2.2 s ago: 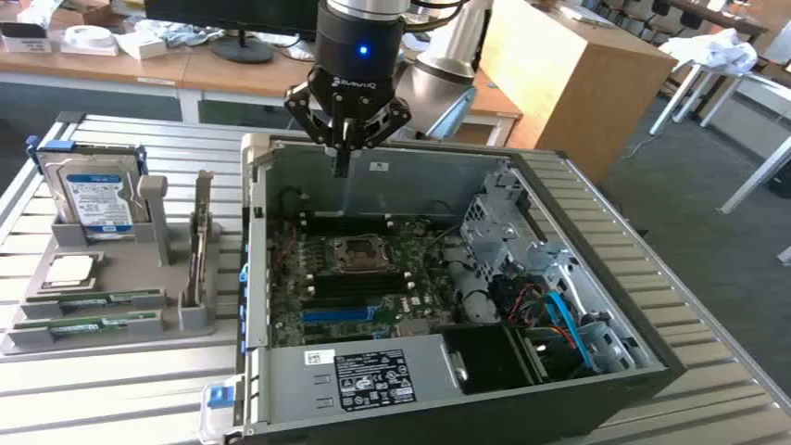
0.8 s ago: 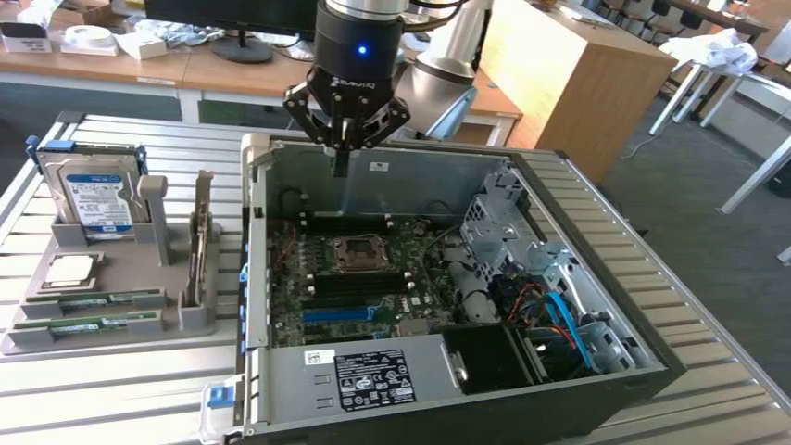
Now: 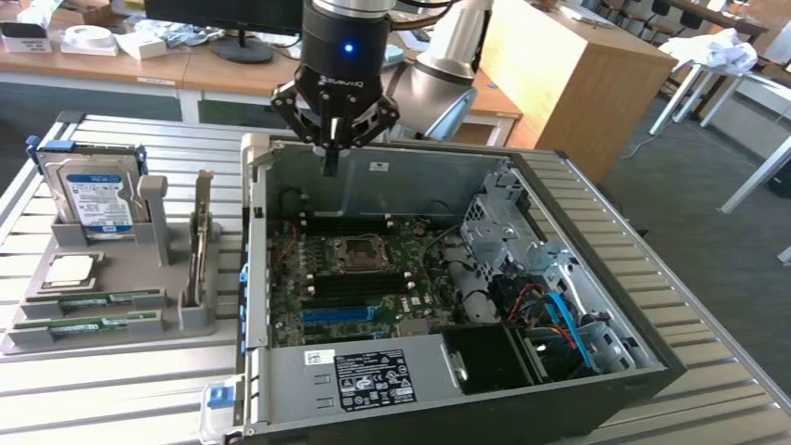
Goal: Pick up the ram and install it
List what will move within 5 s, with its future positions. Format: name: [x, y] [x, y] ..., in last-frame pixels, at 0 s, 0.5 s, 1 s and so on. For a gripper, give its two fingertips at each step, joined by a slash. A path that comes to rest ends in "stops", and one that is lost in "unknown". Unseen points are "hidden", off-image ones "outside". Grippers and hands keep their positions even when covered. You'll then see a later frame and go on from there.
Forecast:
gripper: [329, 172]/[329, 172] [319, 171]/[319, 171] [307, 171]/[307, 171] [294, 170]/[294, 170] [278, 169]/[278, 169] [260, 168]/[260, 168] [241, 167]/[240, 167] [222, 166]/[222, 166] [206, 165]/[206, 165] [191, 165]/[191, 165] [175, 164]/[174, 164]

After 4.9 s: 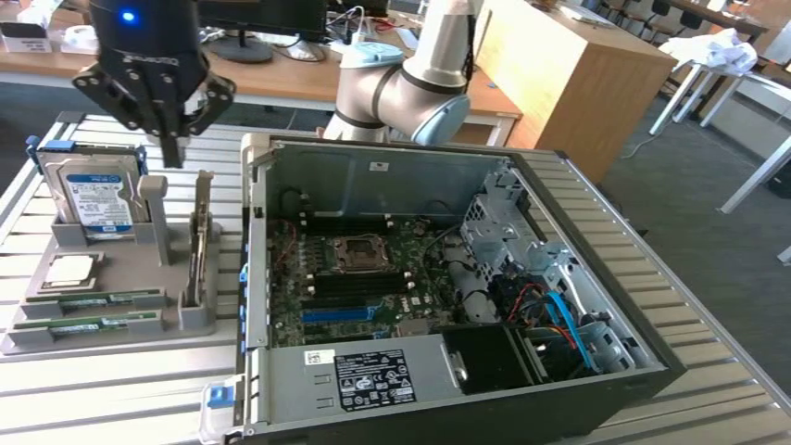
gripper: [178, 164]/[178, 164] [162, 163]/[161, 163] [145, 163]/[145, 163] [129, 162]/[129, 162] [114, 162]/[114, 162] [98, 161]/[98, 161] [86, 161]/[86, 161] [85, 161]/[85, 161] [82, 163]/[82, 163] [75, 171]/[75, 171] [70, 177]/[70, 177]

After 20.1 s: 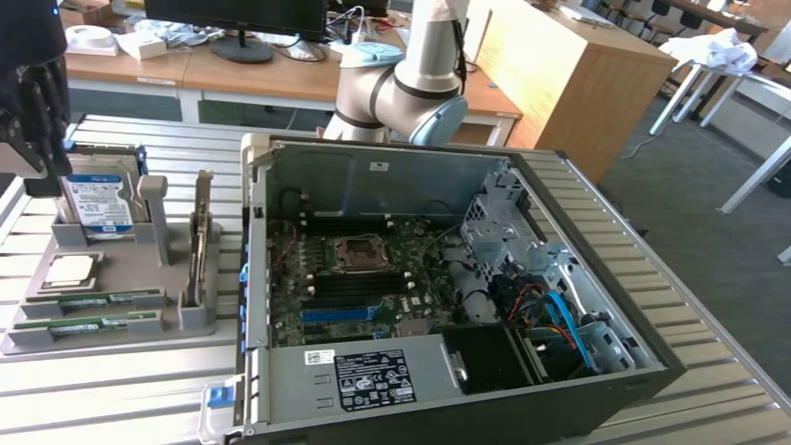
gripper: [59, 177]/[50, 195] [62, 179]/[54, 197] [63, 180]/[55, 198] [65, 183]/[57, 201] [67, 189]/[59, 207] [69, 195]/[62, 214] [71, 201]/[64, 219] [73, 205]/[66, 224] [74, 209]/[68, 228] [76, 213]/[69, 231] [77, 216]/[71, 235]

